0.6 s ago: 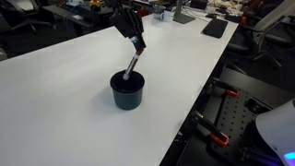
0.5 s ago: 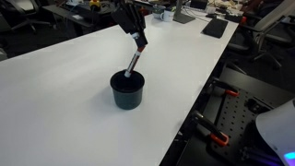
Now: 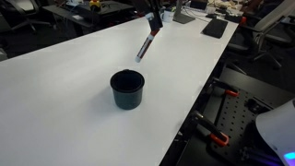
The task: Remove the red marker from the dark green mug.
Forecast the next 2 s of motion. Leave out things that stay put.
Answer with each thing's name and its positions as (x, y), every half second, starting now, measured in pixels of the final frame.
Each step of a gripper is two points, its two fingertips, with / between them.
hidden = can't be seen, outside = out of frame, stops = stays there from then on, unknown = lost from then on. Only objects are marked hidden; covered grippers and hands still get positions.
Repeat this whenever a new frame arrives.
red and white marker: (147, 46) (158, 58) (168, 70) (166, 81) (162, 83)
gripper: (157, 29)/(155, 30) (167, 43)/(164, 45) (175, 56)/(172, 58) (175, 69)/(173, 71) (175, 72)/(172, 75)

